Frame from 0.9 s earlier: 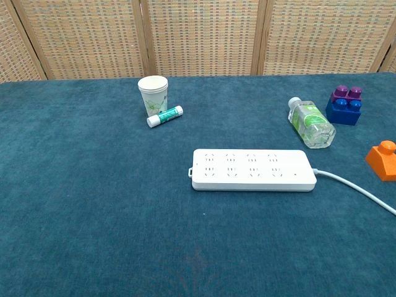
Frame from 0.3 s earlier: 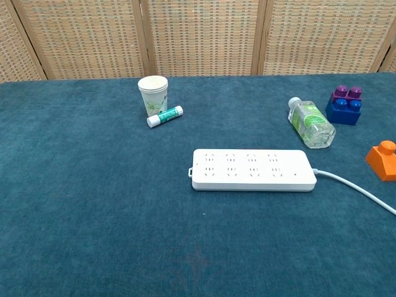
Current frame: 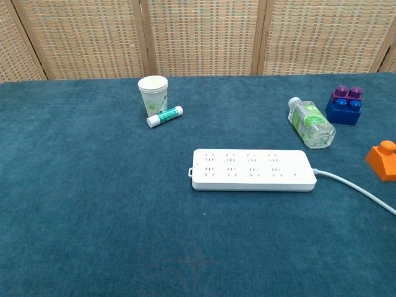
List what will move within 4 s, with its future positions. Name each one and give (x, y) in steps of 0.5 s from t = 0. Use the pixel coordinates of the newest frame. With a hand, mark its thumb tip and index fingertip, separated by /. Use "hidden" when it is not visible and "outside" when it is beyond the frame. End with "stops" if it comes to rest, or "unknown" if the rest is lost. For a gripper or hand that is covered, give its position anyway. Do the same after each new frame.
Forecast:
five-fingered robot hand: outside (337, 135)/(306, 141) (315, 147)/(291, 154) (316, 152)/(294, 159) (312, 158)/(293, 166) (309, 158)/(292, 168) (326, 111)/(301, 115) (336, 82)/(306, 84) outside

